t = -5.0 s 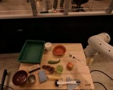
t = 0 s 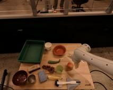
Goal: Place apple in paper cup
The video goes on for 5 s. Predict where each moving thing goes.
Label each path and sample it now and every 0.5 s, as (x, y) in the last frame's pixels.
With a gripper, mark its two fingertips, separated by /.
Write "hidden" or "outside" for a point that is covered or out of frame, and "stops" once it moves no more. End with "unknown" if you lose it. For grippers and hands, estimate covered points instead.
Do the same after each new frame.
robot's right gripper: (76, 68)/(68, 58) (76, 68)/(68, 58) (75, 68)/(68, 58) (75, 68)/(69, 58) (76, 68)/(69, 58) (76, 68)/(70, 58) (76, 68)/(70, 58) (76, 69)/(69, 60) (75, 70)/(68, 61) (71, 68)/(68, 64) (71, 66)/(70, 65)

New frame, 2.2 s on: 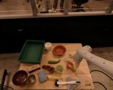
red apple: (70, 66) (70, 66) (70, 66) (70, 66) (70, 66) (70, 65) (70, 64) (69, 63) (67, 61) (66, 59) (65, 57)
robot's right gripper: (76, 68)/(69, 58) (76, 68)/(70, 58) (76, 69)/(69, 59) (76, 70)/(69, 60) (73, 69)/(67, 62) (70, 66)/(69, 65) (71, 66)/(71, 65) (72, 65)/(71, 64) (71, 63)/(71, 62) (70, 60)/(70, 59) (68, 56)/(67, 55)

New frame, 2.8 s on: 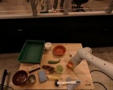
red apple: (70, 65) (69, 63) (68, 61) (66, 60) (65, 58) (64, 56) (62, 54) (61, 52) (60, 50) (58, 48) (57, 46)
robot's right gripper: (71, 66)/(70, 65) (72, 65)/(71, 65) (72, 64)/(71, 64) (71, 60)/(70, 60) (69, 57)/(68, 56) (66, 55)/(66, 54) (64, 53)/(63, 52) (61, 51)/(60, 50) (58, 49)/(58, 48) (57, 47)/(57, 46) (56, 46)/(55, 45)

